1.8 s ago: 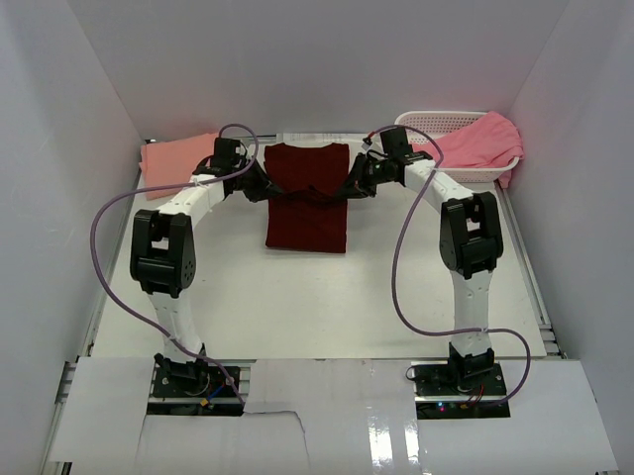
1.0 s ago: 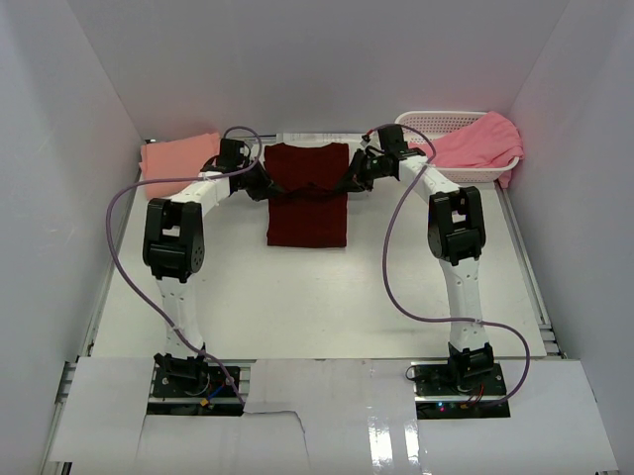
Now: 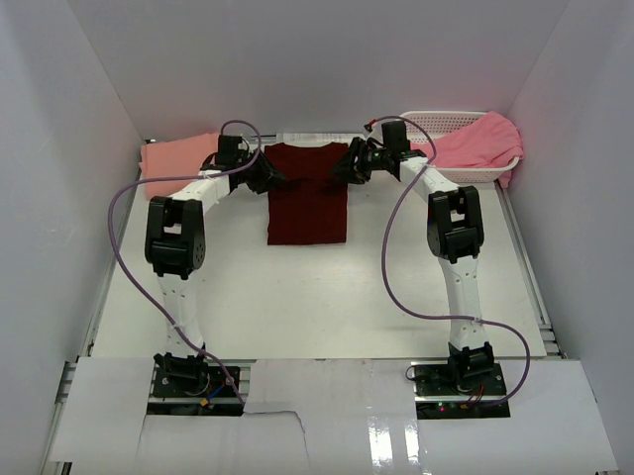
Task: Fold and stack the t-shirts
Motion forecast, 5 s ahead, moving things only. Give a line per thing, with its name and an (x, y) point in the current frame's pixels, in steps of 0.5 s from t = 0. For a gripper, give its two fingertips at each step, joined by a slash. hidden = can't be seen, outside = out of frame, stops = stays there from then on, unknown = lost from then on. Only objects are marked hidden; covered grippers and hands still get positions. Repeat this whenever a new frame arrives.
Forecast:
dark red t-shirt: (307, 194) (307, 194) (307, 194) (307, 195) (308, 195) (309, 201) (315, 234) (317, 248) (316, 254) stops
robot's left gripper: (278, 185)/(286, 178) (259, 161)/(279, 148) (262, 212)/(280, 199) (268, 229)/(287, 217) (280, 229)/(291, 222) (286, 237)/(287, 236) (295, 277)/(296, 277) (290, 293)/(291, 293) (276, 302)/(293, 294) (275, 280)/(284, 276) (314, 282)/(314, 282)
robot's right gripper: (329, 172)/(335, 178) (331, 172)/(338, 178) (342, 209)/(354, 216) (338, 225)/(350, 232) (339, 232)/(339, 232) (341, 240)/(341, 240) (354, 280)/(354, 280) (356, 292)/(356, 292) (353, 294)/(361, 297) (359, 278)/(369, 280) (344, 265)/(344, 265)

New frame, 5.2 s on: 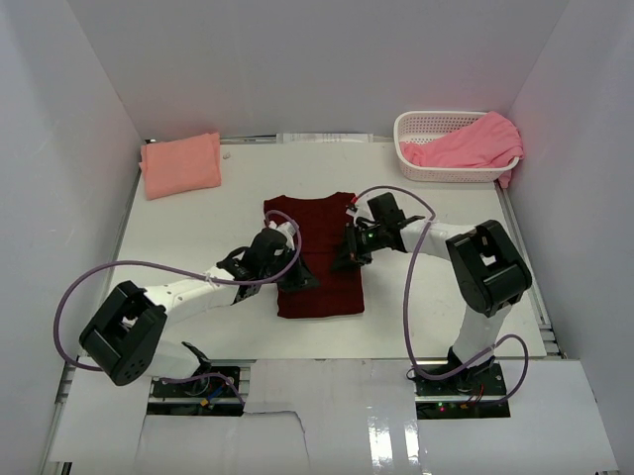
robot's left gripper: (319, 284)/(319, 284) (312, 305)/(312, 305) stops
robot's right gripper: (329, 268)/(329, 268) (310, 269)/(310, 269) (310, 275)/(310, 275) (299, 237)/(299, 237) (304, 179)/(304, 179) (331, 243)/(331, 243) (337, 264)/(337, 264) (333, 218)/(333, 218) (331, 190)/(331, 190) (317, 244)/(317, 244) (310, 265)/(310, 265)

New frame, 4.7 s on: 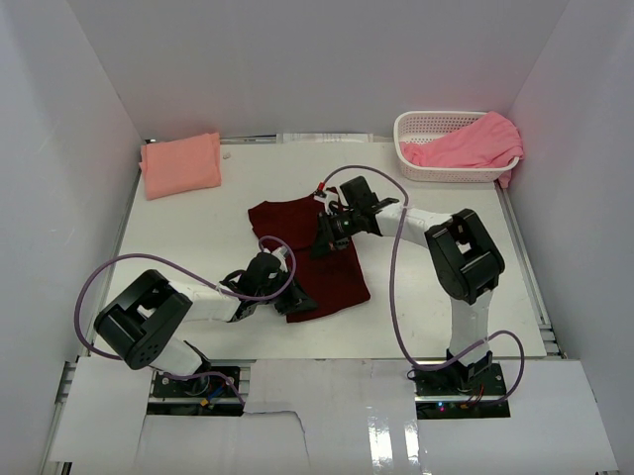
robot's right gripper: (310, 256)/(310, 256) (306, 272)/(306, 272) (298, 262)/(298, 262) (293, 210)/(293, 210) (302, 212)/(302, 212) (311, 251)/(311, 251) (296, 270)/(296, 270) (282, 269)/(282, 269) (268, 260)/(268, 260) (268, 226)/(268, 226) (288, 196)/(288, 196)

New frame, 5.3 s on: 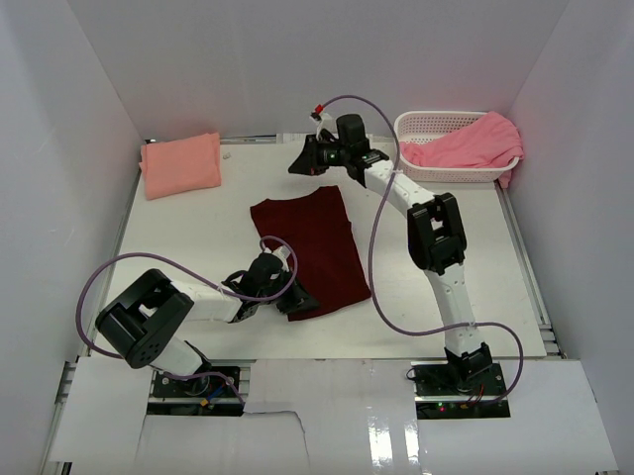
dark red t-shirt: (313, 252) (313, 253) (312, 257) (317, 259) (320, 260) (320, 260) (320, 260) (320, 260) (323, 261) stops
robot's left gripper: (317, 306)/(317, 306) (316, 306)/(316, 306) (313, 311)/(313, 311) (304, 312)/(304, 312) (301, 312)/(301, 312) (301, 312)/(301, 312) (302, 312)/(302, 312) (302, 312)/(302, 312) (301, 312)/(301, 312) stops
robot's right gripper: (290, 170)/(290, 170) (322, 220)/(322, 220) (333, 243)/(333, 243) (345, 250)/(345, 250) (347, 251)/(347, 251) (315, 250)/(315, 250) (290, 253)/(290, 253) (285, 253)/(285, 253) (282, 240)/(282, 240) (287, 217)/(287, 217) (306, 209)/(316, 208)

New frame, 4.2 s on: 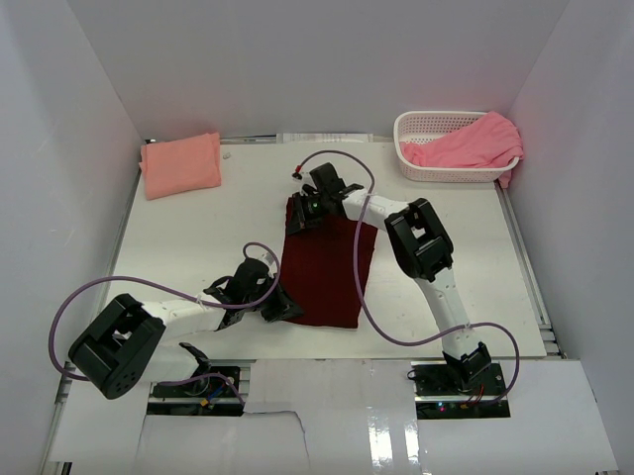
robot's left gripper: (301, 313)/(301, 313) (301, 313)/(301, 313) (294, 280)/(314, 272) (254, 296)/(278, 282) (256, 311)/(279, 296) (256, 311)/(278, 294) (258, 312)/(280, 294) (261, 313)/(281, 294) (265, 316)/(280, 301) (270, 318)/(280, 307) (268, 313)/(278, 302)
robot's right gripper: (288, 231)/(288, 231) (286, 190)/(290, 190) (331, 249)/(345, 247) (355, 313)/(377, 317) (351, 322)/(369, 333) (337, 319)/(351, 330) (344, 316)/(355, 324) (351, 321)/(351, 321) (348, 319)/(348, 319) (346, 317)/(346, 317) (346, 314)/(346, 314)

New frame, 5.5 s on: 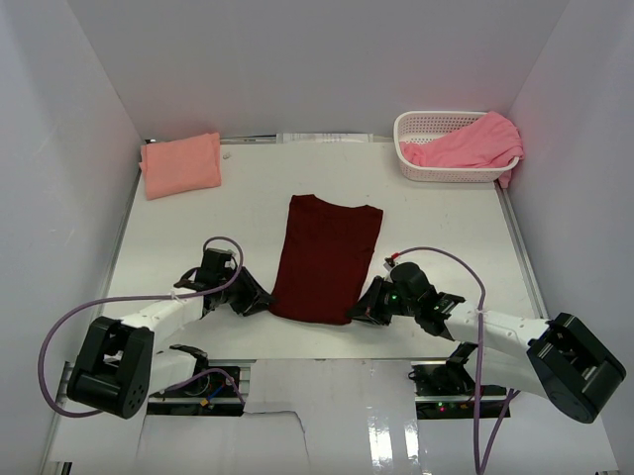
dark red t-shirt: (326, 260) (325, 261) (315, 264) (316, 265) (319, 265) (321, 249) (323, 229) (324, 222) (325, 212) (331, 197) (334, 190)
robot's left gripper: (267, 307)/(273, 301) (271, 306)/(271, 306) (270, 317)/(270, 317) (274, 315)/(274, 315) (273, 315)/(273, 315) (278, 277)/(278, 277) (272, 236)/(272, 236) (276, 218)/(276, 218) (282, 186)/(282, 186) (288, 168)/(288, 168) (295, 159)/(295, 159)
robot's right gripper: (346, 313)/(346, 313) (349, 314)/(349, 314) (355, 314)/(355, 314) (354, 315)/(354, 315) (359, 321)/(359, 321) (354, 284)/(354, 284) (354, 252)/(354, 252) (359, 236)/(359, 236) (360, 212)/(360, 212) (364, 194)/(364, 194) (370, 176)/(370, 176)

